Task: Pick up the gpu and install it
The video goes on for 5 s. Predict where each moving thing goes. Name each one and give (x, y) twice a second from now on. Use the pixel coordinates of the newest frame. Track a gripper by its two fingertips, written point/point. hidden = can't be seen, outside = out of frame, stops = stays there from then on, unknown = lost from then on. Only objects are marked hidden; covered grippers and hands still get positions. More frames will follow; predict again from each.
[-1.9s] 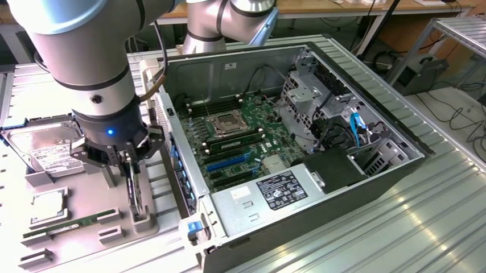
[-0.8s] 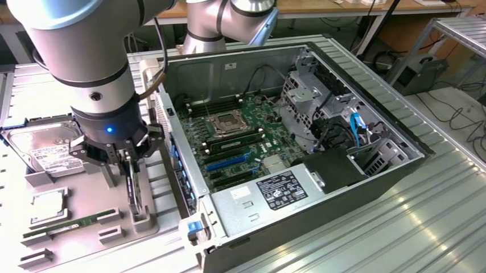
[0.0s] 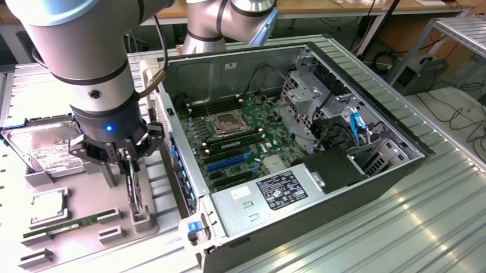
graphics card: (134, 185) (134, 185) (134, 184) (133, 183) (133, 182) (133, 182) (133, 181) (133, 180) (132, 179) (131, 177) (131, 174)
gripper: (138, 166)/(128, 168) (137, 165)/(127, 167) (137, 165)/(127, 167) (137, 164)/(127, 166) (137, 163)/(127, 165) (137, 162)/(126, 165) (136, 162)/(126, 164) (136, 161)/(126, 163) (136, 160)/(125, 162) (135, 159)/(125, 161) (134, 154)/(123, 156)

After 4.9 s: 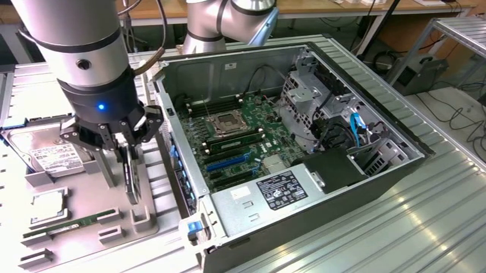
graphics card: (131, 174) (130, 172) (130, 171) (130, 171) (130, 170) (129, 169) (129, 168) (129, 167) stops
gripper: (134, 155)/(124, 157) (133, 152)/(122, 154) (133, 151)/(122, 153) (133, 150)/(122, 152) (133, 150)/(122, 152) (133, 149)/(122, 151) (132, 147)/(121, 149) (131, 145)/(120, 147) stops

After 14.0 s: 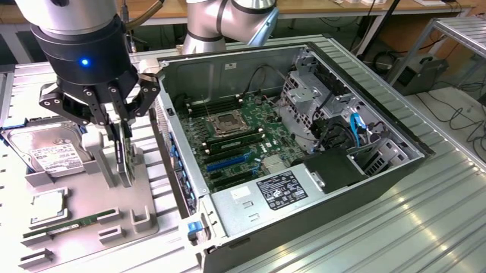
gripper: (127, 132)/(115, 134) (127, 131)/(115, 134) (127, 130)/(115, 132) (127, 129)/(114, 131) (126, 128)/(114, 130) (126, 128)/(114, 130) (126, 126)/(114, 129) (126, 125)/(113, 127) stops

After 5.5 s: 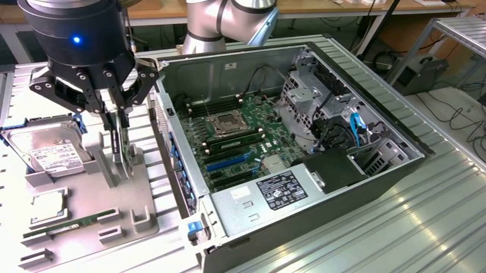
graphics card: (122, 144) (122, 143) (121, 141) (121, 140) (121, 139) (118, 132) (115, 125) (121, 124) (128, 122) (130, 121) (132, 121)
gripper: (124, 121)/(112, 123) (124, 120)/(111, 122) (124, 119)/(111, 121) (123, 117)/(110, 119) (123, 116)/(110, 118) (122, 112)/(109, 114) (118, 99)/(104, 101) (127, 98)/(114, 100) (130, 97)/(117, 99) (133, 97)/(120, 99) (135, 97)/(122, 98)

